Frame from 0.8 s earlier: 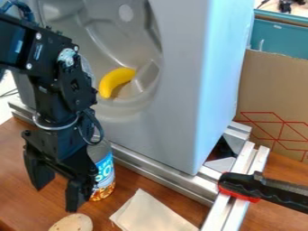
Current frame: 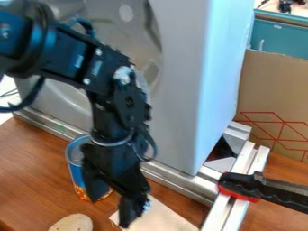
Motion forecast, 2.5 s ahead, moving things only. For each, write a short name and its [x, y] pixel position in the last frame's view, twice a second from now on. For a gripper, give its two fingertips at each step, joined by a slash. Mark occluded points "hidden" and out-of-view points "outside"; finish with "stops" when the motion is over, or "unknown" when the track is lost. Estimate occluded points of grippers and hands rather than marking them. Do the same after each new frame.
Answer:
blue soup can: [91, 168] [90, 166] [89, 165] [75, 158] [51, 148] [33, 140]
black robot gripper: [95, 200]/[125, 226] [99, 189]/[126, 213] [103, 178]/[128, 200] [91, 168]/[115, 186] [67, 157]/[91, 172] [48, 148]/[73, 161]

